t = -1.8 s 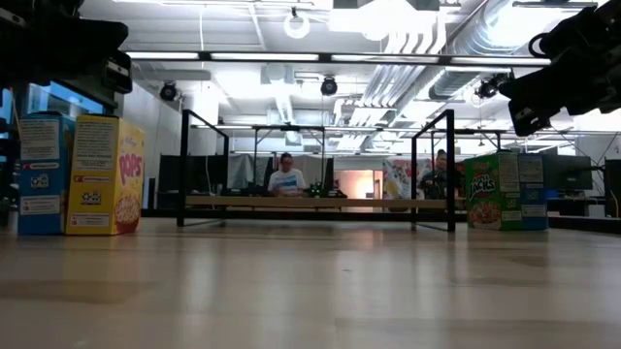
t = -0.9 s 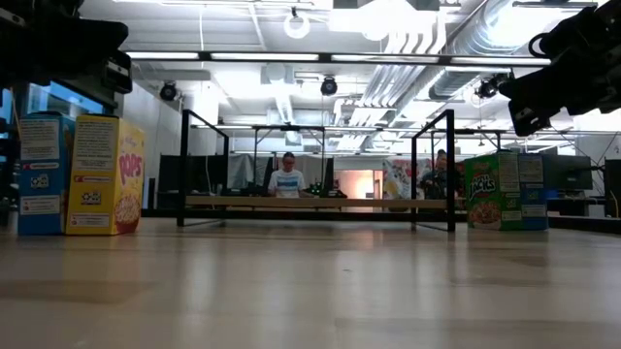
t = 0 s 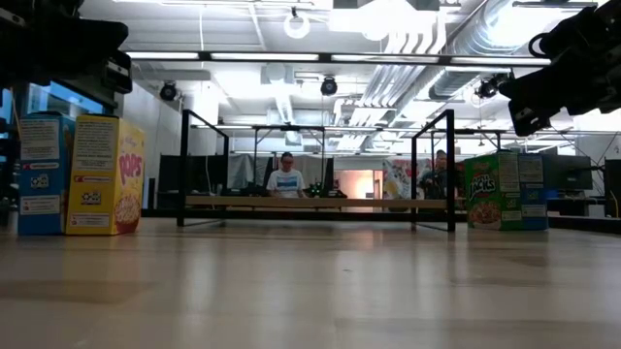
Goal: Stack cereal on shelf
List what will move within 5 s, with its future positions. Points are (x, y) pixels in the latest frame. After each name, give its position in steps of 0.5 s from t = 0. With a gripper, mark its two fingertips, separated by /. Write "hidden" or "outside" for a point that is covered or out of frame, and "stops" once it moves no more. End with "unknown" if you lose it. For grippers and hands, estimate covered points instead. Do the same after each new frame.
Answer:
robot's right gripper: (502, 91)/(502, 91) (502, 91)/(502, 91) (502, 91)/(502, 91) (502, 91)/(502, 91) (494, 96)/(494, 96) (492, 17)/(492, 17) (453, 2)/(453, 4) (462, 65)/(485, 70) (485, 124)/(510, 125) (475, 133)/(498, 135) (471, 131)/(493, 135)

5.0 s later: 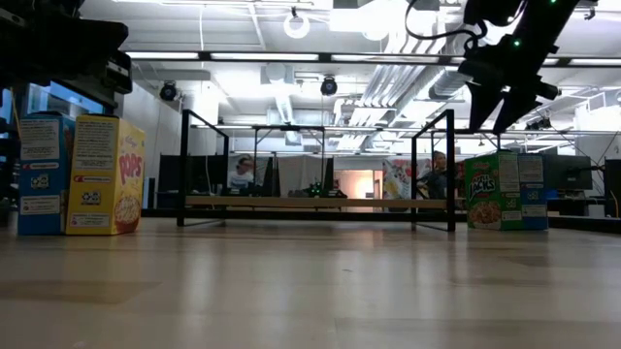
green Apple Jacks cereal box: (493, 191) (493, 191) (493, 191) (493, 191) (492, 186) (467, 129) (426, 41) (378, 72) (383, 143) (381, 158) (381, 160)
robot's right gripper: (471, 131)/(493, 135) (466, 144)/(488, 143) (470, 165)/(493, 161) (474, 168)/(494, 165) (482, 167)/(491, 166) (505, 125)/(510, 126) (455, 10)/(454, 20) (378, 53)/(380, 55) (380, 130)/(381, 129) (376, 139)/(375, 138) (376, 141)/(376, 140)

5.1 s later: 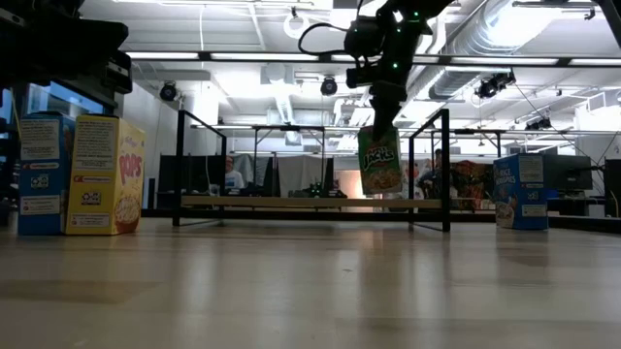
robot's right gripper: (376, 141)/(376, 140) (376, 141)/(377, 140) (380, 136)/(380, 134) (391, 72)/(392, 79) (398, 1)/(394, 15) outside/(453, 13) outside outside outside outside outside

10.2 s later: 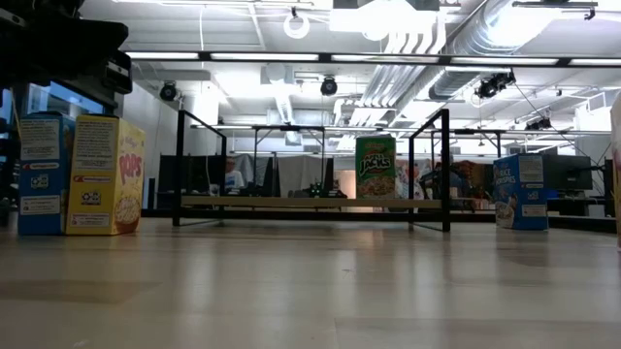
green Apple Jacks cereal box: hidden hidden (380, 113) (388, 138) (383, 151) (379, 158) stops
robot's right gripper: outside (361, 43)/(364, 51) (381, 95)/(382, 96) (393, 129)/(393, 129) (390, 141)/(390, 141) (387, 151)/(385, 150) (385, 151)/(383, 148) (376, 109)/(376, 107) (409, 72)/(408, 79) (393, 14)/(397, 25) (447, 42)/(466, 46)

